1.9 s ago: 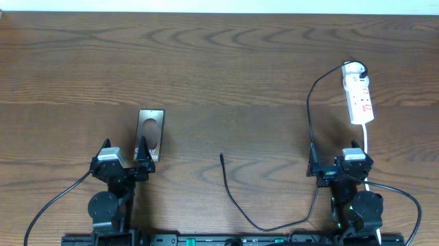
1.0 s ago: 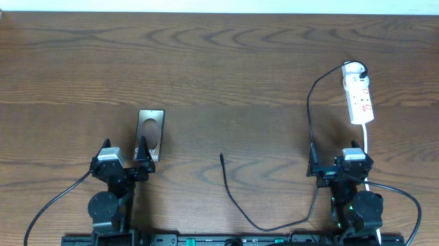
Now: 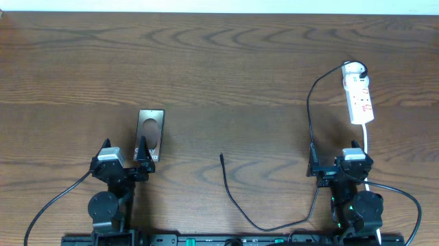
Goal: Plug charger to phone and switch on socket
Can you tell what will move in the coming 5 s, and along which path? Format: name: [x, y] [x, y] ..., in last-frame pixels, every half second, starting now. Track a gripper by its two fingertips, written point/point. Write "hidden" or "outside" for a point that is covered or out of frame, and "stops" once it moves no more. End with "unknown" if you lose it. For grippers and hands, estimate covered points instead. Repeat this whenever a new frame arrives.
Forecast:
robot's left gripper: [112, 141]/[144, 139] [112, 141]/[144, 139] [112, 141]/[144, 139] [114, 142]/[145, 139] [111, 134]/[144, 133] [111, 100]/[145, 100] [108, 92]/[142, 91] [114, 100]/[143, 97] [111, 100]/[146, 97] [125, 111]/[158, 110] [126, 113]/[158, 113]

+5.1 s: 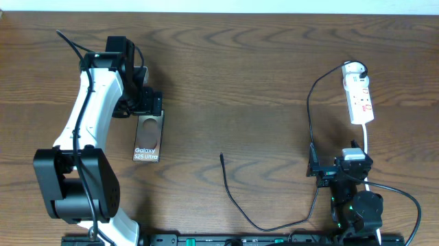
robot's left gripper: [126, 113]/[159, 113] [130, 126]/[161, 126] [132, 135]/[162, 135] [132, 133]/[163, 133] [136, 138]/[165, 138] stops

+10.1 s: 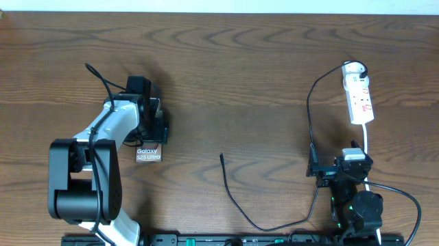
Galaxy smartphone: [150, 135] [150, 135] [150, 135] [150, 135] [150, 135] [151, 134] [159, 120] [168, 106] [177, 92] [193, 80] [194, 87]
robot's left gripper: [140, 138]/[164, 140] [141, 138]/[163, 140] [141, 138]/[163, 140] [141, 138]/[163, 140] [141, 138]/[163, 140] [140, 140]/[162, 141] [137, 125]/[160, 126] [144, 116]/[168, 115] [174, 97]/[189, 85] [197, 92]/[197, 66] [197, 99]/[193, 69]

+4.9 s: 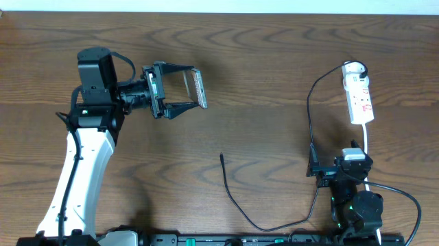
Galaxy smartphone: [194, 87] [194, 87] [192, 87] [183, 91] [173, 103] [163, 121] [158, 128] [158, 128] [157, 128] [156, 128] [168, 130]
robot's left gripper: [197, 99]/[193, 69] [198, 100]/[193, 69] [197, 98]/[193, 68] [191, 92]/[185, 63] [167, 130]/[166, 104] [161, 139]/[163, 114] [161, 140]/[163, 114] [161, 140]/[162, 115] [161, 140]/[162, 114] [158, 140]/[160, 115] [171, 143]/[175, 117]
robot's right gripper: [312, 145]/[350, 142] [312, 145]/[350, 142] [312, 145]/[350, 142] [312, 145]/[350, 142] [312, 145]/[350, 142] [312, 145]/[350, 142] [311, 142]/[348, 138] [282, 103]/[311, 93] [256, 78]/[262, 93] [217, 103]/[228, 110] [194, 123]/[209, 122]

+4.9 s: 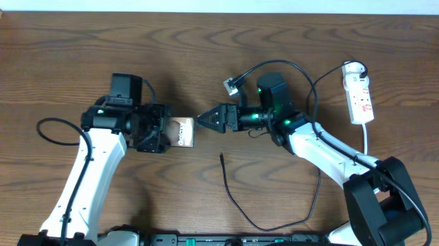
Galaxy smartphone: [165, 131] [176, 129] [185, 131] stops
robot's left gripper: [168, 143]/[171, 117] [179, 142]/[181, 116] [187, 145]/[188, 119] [188, 143]/[189, 117] [189, 143]/[190, 118] [191, 144]/[192, 118] [191, 144]/[192, 118] [191, 144]/[192, 118] [191, 144]/[192, 118] [190, 144]/[192, 118] [190, 146]/[192, 115]
robot's right gripper: [197, 121]/[211, 120] [187, 126]/[203, 126] [186, 126]/[200, 127] [186, 128]/[197, 129] [187, 128]/[195, 128] [187, 129]/[193, 129] [188, 129]/[193, 129] [189, 129]/[192, 129] stops

